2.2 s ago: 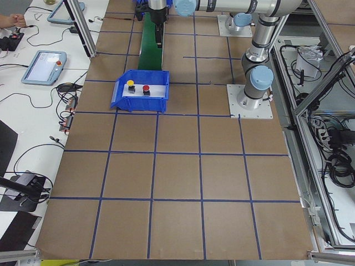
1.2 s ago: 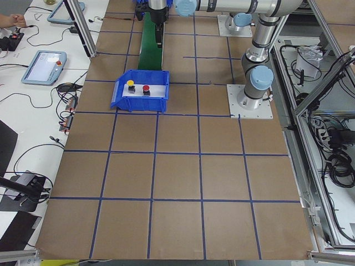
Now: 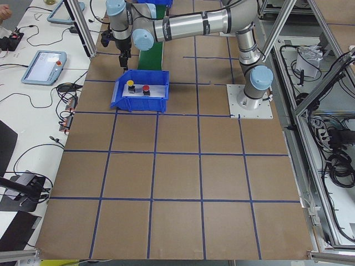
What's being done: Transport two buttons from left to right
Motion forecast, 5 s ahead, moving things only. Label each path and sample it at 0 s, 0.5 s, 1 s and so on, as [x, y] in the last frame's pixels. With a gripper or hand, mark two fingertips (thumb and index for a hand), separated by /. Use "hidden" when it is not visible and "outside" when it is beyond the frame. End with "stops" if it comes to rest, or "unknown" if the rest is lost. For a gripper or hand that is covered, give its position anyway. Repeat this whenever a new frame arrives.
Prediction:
yellow push button: [131, 86] [131, 86] [131, 86] [131, 86] [131, 86] [130, 82] [129, 77] [133, 69] [140, 59] [145, 54] [147, 57]
human hand: [9, 7]/[11, 12] [9, 6]/[11, 11] [7, 5]/[10, 10] [11, 8]/[14, 13] [22, 15]/[23, 21] stops
robot's left gripper: [127, 69]/[130, 58] [121, 84]/[123, 72] [124, 90]/[126, 78] [128, 92]/[129, 81] [131, 92]/[132, 83] [133, 90]/[133, 85] [131, 83]/[132, 79] [133, 67]/[134, 63] [140, 56]/[143, 52] [144, 61]/[148, 59] [145, 62]/[150, 61]

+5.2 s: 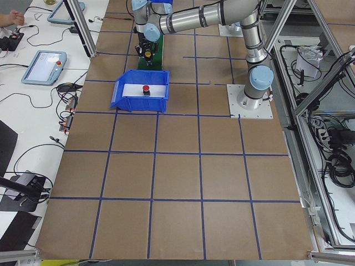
red push button: [146, 90] [146, 90] [146, 90] [146, 90] [146, 90] [145, 89] [144, 86] [142, 82] [144, 71] [147, 57] [148, 56]
robot's left gripper: [146, 61]/[151, 60] [142, 60]/[154, 57] [136, 62]/[148, 57] [136, 79]/[143, 70] [141, 88]/[144, 79] [144, 96]/[146, 86] [146, 93]/[147, 88] [142, 87]/[143, 82] [140, 60]/[142, 55] [145, 53]/[149, 50] [145, 59]/[151, 57]

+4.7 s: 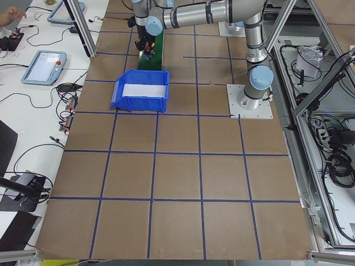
red push button: [148, 52] [148, 58] [149, 60] [150, 60] [150, 59] [151, 57] [151, 56] [151, 55] [151, 53] stops
human hand: [22, 13]/[26, 16] [25, 15]/[28, 20] [26, 17]/[29, 22] [26, 19]/[28, 24] stops
robot's left gripper: [145, 55]/[150, 53] [145, 60]/[151, 59] [145, 62]/[151, 61] [139, 59]/[152, 56] [135, 53]/[148, 48] [146, 55]/[153, 45] [162, 50]/[164, 38] stops

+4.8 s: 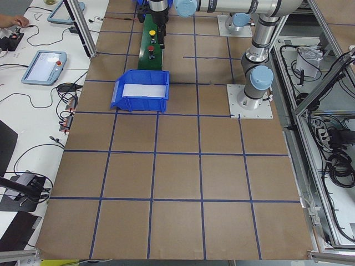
yellow push button: [153, 36] [153, 35] [153, 34] [153, 33] [153, 32] [153, 30] [154, 29] [154, 28] [154, 27] stops
red push button: [151, 52] [151, 50] [151, 49] [151, 48] [152, 47] [152, 45] [152, 44] [152, 43] [152, 42] stops
robot's right gripper: outside outside outside outside [161, 2]/[150, 2] [161, 2]/[150, 2] [161, 2]/[150, 2] stops

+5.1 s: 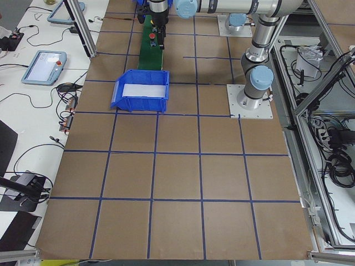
red push button: [153, 39] [153, 38] [153, 36] [153, 35] [153, 34] [153, 33] [153, 32] [154, 31] [154, 30] stops
human hand: outside outside outside outside [28, 18]/[31, 23] [28, 18]/[31, 23] [27, 18]/[30, 23] [27, 18]/[29, 23] [28, 16]/[30, 21] [29, 13]/[30, 18] [29, 10]/[30, 15]

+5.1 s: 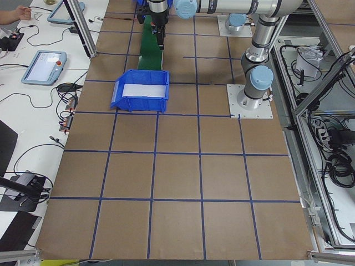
robot's right gripper: [161, 5]/[149, 4] [161, 6]/[149, 6] [161, 8]/[150, 7] [161, 9]/[150, 8] [160, 9]/[151, 9] [156, 7]/[151, 7] outside outside outside outside outside

